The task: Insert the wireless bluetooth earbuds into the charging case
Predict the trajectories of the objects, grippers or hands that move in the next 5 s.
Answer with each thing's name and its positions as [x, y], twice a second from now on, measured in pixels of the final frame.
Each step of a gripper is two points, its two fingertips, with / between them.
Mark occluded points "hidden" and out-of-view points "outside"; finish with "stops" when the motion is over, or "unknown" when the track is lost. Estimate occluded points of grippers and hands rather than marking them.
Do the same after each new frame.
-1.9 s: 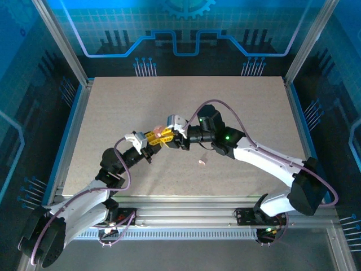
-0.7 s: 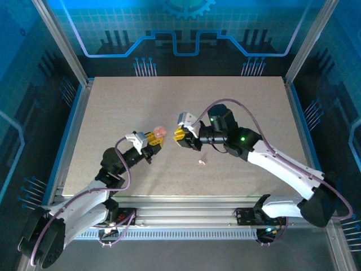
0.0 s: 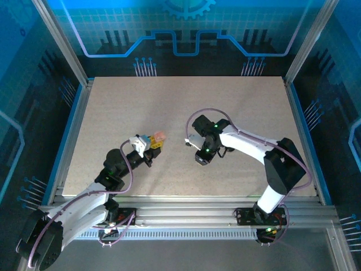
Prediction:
robot's right gripper: [201, 162]/[203, 158] [199, 161]/[203, 158] [199, 162]/[203, 158] [201, 161]/[204, 159] [200, 151]/[202, 150] [184, 133]/[186, 131] [171, 127]/[173, 126] [167, 128]/[169, 126] [168, 131]/[169, 129] [167, 131]/[168, 130] [165, 133]/[167, 131]

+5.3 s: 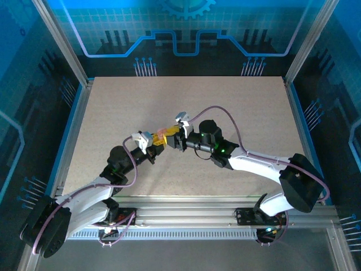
pink charging case: [161, 133] [162, 132] [162, 132] [162, 132] [162, 132] [163, 134] [170, 139] [170, 139] [171, 141] stops
pink earbud: hidden [165, 134] [165, 134] [165, 134] [165, 134] [166, 135] [173, 140] [173, 140] hidden hidden hidden
pink earbud: [160, 135] [161, 135] [161, 134] [161, 134] [161, 134] [162, 136] [168, 141] [168, 141] hidden hidden hidden
robot's left gripper: [163, 136]/[165, 139] [163, 135]/[165, 137] [162, 135]/[165, 137] [163, 135]/[165, 137] [162, 135]/[165, 137] [164, 136]/[166, 139] [170, 141]/[172, 144] [171, 141]/[172, 145] [171, 141]/[172, 145] [171, 141]/[172, 145] [167, 134]/[173, 146]
robot's right gripper: [164, 135]/[167, 131] [166, 137]/[172, 128] [171, 137]/[178, 129] [167, 136]/[174, 128] [168, 134]/[174, 126] [174, 133]/[180, 125] [180, 145]/[183, 131] [175, 147]/[174, 134] [181, 149]/[180, 136] [174, 143]/[174, 135] [177, 142]/[176, 140]

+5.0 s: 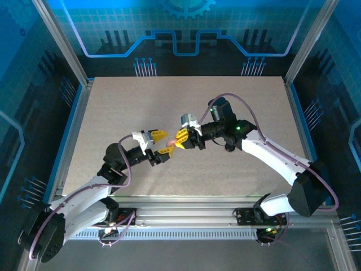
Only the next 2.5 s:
pink charging case: [173, 142] [190, 145] [204, 148] [210, 148] stops
robot's left gripper: [167, 134]/[173, 146] [148, 124]/[164, 130] [117, 125]/[138, 124] [109, 129]/[129, 127] [113, 133]/[132, 131] [113, 127]/[133, 125]
robot's right gripper: [177, 142]/[176, 140] [195, 140]/[196, 139] [206, 146]/[209, 145] [214, 141]/[221, 139] [223, 138]/[240, 132] [228, 131]/[246, 126]

